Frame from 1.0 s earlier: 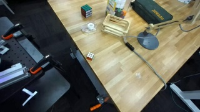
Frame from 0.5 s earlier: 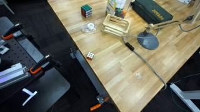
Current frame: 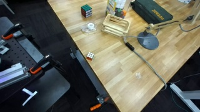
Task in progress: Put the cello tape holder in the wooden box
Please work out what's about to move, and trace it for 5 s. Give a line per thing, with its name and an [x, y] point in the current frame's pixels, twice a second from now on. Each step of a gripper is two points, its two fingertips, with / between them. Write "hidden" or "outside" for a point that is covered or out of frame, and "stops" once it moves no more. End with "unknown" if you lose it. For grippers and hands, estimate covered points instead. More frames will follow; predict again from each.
black robot gripper: outside outside outside outside outside [70, 3]/[80, 15] [72, 8]/[82, 19] [79, 17]/[89, 27] [83, 20]/[91, 30] [83, 21]/[92, 31] [84, 21]/[92, 31]

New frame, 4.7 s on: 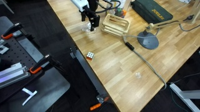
clear tape dispenser: [89, 28] [89, 28] [89, 28] [89, 28] [90, 29] [90, 29] hidden hidden hidden hidden [117, 15]
black robot gripper: [83, 21]/[92, 31] [84, 21]/[92, 31] [85, 23]/[93, 33] [86, 26]/[94, 36] [87, 28]/[93, 35] [87, 29]/[91, 33] outside outside outside outside [113, 14]/[113, 19]

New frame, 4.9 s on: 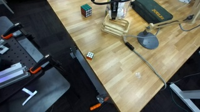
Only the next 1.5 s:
clear tape dispenser: [117, 14] [116, 17] [114, 20] [112, 22]
black robot gripper: [114, 15]/[114, 19] [112, 13]/[112, 18] [111, 11]/[111, 17] [110, 9]/[110, 16]

